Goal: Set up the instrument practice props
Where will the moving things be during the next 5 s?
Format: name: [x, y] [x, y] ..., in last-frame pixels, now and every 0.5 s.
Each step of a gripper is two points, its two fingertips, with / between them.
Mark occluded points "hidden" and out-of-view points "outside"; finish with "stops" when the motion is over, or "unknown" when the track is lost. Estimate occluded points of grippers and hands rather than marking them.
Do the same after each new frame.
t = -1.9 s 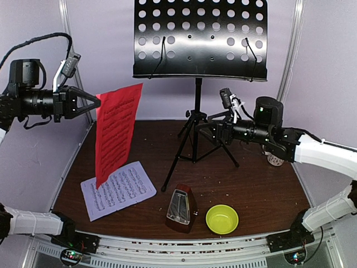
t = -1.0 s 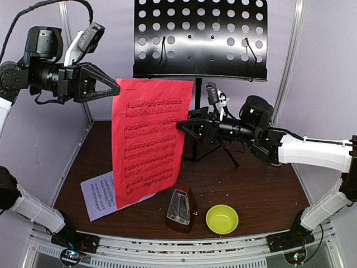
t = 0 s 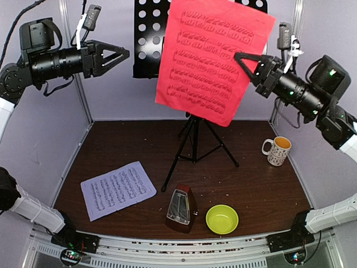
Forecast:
red sheet music: [211, 59] [231, 35] [224, 33] [221, 32] [219, 32] [219, 32] [215, 30] [208, 24] [192, 21] [180, 24] [171, 27]
left gripper: [129, 55]/[129, 52] [145, 45]/[143, 43] [160, 48]/[159, 45] [167, 53]/[166, 51] [168, 53]/[167, 51] [167, 51]/[166, 49] [166, 51]/[166, 49] [169, 51]/[168, 49] stops
right gripper: [234, 56]/[236, 54] [253, 26]/[254, 24] [246, 22]/[248, 20] [245, 21]/[246, 20] [244, 22]/[245, 20] [243, 21]/[245, 20] [240, 18]/[241, 16] [232, 7]/[234, 6] [215, 6]/[217, 4] [202, 8]/[204, 7] [193, 12]/[194, 10]

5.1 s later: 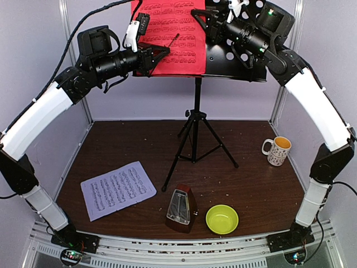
white sheet music: [117, 190] [117, 190] [117, 190] [117, 190] [117, 190] [117, 190] [117, 190] [121, 187] [128, 180] [132, 176] [133, 177]
left gripper: [170, 51]/[170, 49] [169, 50]/[168, 47] [166, 46]/[157, 42] [138, 48]/[124, 46] [109, 84]/[97, 79] [99, 125]/[90, 115] [98, 166]/[91, 163] [105, 184]/[95, 191] [115, 176]/[101, 185] [108, 166]/[94, 175] [106, 161]/[93, 170]
right gripper: [191, 12]/[192, 11] [187, 13]/[200, 7] [187, 11]/[206, 3] [201, 4]/[219, 1] [217, 40]/[234, 32] [220, 98]/[234, 88] [208, 134]/[220, 126] [199, 148]/[212, 140] stops

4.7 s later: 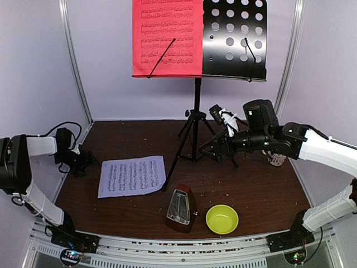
white sheet music: [132, 176] [134, 177] [142, 175] [152, 173] [153, 171] [153, 171] [153, 171] [157, 174] [159, 171] [154, 170] [140, 160]
left gripper: [99, 163]/[85, 174] [111, 160]/[100, 167] [124, 162]/[113, 167] [136, 166]/[126, 169] [132, 159]/[122, 162] [117, 152]/[105, 157] [122, 152]/[112, 155] [143, 167]/[139, 167] [141, 172]/[140, 173] [134, 156]/[133, 157] [122, 146]/[121, 148]
right gripper: [198, 149]/[212, 141] [199, 149]/[212, 141] [199, 149]/[213, 140] [199, 148]/[213, 140] [200, 148]/[213, 140] [200, 148]/[214, 140] [201, 149]/[214, 140] [201, 150]/[215, 141] [202, 149]/[215, 140] [205, 147]/[218, 138] [205, 141]/[219, 131]

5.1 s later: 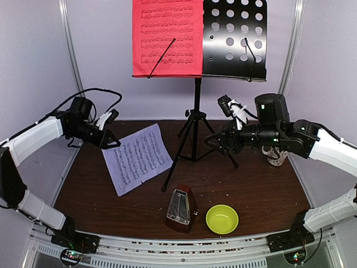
white sheet music: [137, 158] [123, 146] [134, 152] [160, 157] [177, 156] [177, 150] [174, 142] [191, 98] [221, 66] [233, 39] [233, 38]
left gripper: [120, 143]/[119, 146] [106, 139]/[105, 141] [115, 138]/[114, 140] [140, 135]/[139, 137] [156, 134]/[154, 136] [158, 132]/[155, 128] [157, 130]/[151, 116] [133, 107]/[122, 90] [170, 88]/[160, 74] [174, 56]/[164, 46] [194, 42]/[189, 36]
right gripper: [205, 140]/[219, 130] [199, 123]/[211, 110] [185, 124]/[197, 111] [176, 144]/[188, 141] [180, 145]/[184, 145] [183, 140]/[185, 139] [185, 132]/[186, 130] [214, 90]/[215, 88] [242, 47]/[244, 45] [267, 33]/[269, 30] [264, 31]/[266, 29]

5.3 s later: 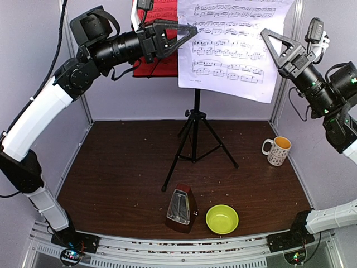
white sheet music: [231, 38] [220, 31] [205, 23] [199, 20] [200, 21] [201, 22] [214, 28] [216, 24] [222, 29] [226, 32] [229, 33]
left gripper: [197, 31]/[196, 28] [201, 17]/[199, 16] [189, 9]/[187, 7] [184, 6]/[183, 4] [184, 6]/[183, 4] [186, 8]/[185, 6] [198, 18]/[197, 16] [200, 14]/[199, 12] [205, 19]/[204, 17] [210, 24]/[209, 23] [211, 25]/[210, 23]
right gripper: [262, 33]/[263, 31] [252, 31]/[264, 36] [256, 32]/[264, 36] [248, 37]/[242, 40] [244, 46]/[246, 43] [245, 47]/[246, 44] [244, 45]/[245, 43] stops

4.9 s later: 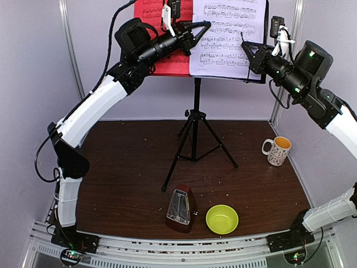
left gripper: [211, 25]/[210, 23] [215, 27]/[213, 26] [216, 28]/[215, 26] [207, 13]/[193, 6] [198, 9]/[181, 0] [172, 12]/[154, 2] [156, 80]/[139, 67] [140, 148]/[124, 133] [137, 163]/[123, 153] [137, 164]/[123, 160] [132, 164]/[118, 161]
right gripper: [242, 45]/[243, 42] [241, 45]/[243, 42] [241, 45]/[243, 42] [241, 45]/[243, 42] [237, 44]/[239, 42] [238, 36]/[240, 34] [232, 86]/[238, 79] [227, 137]/[235, 124] [200, 172]/[208, 165] [174, 200]/[182, 200] [175, 204]/[189, 206]

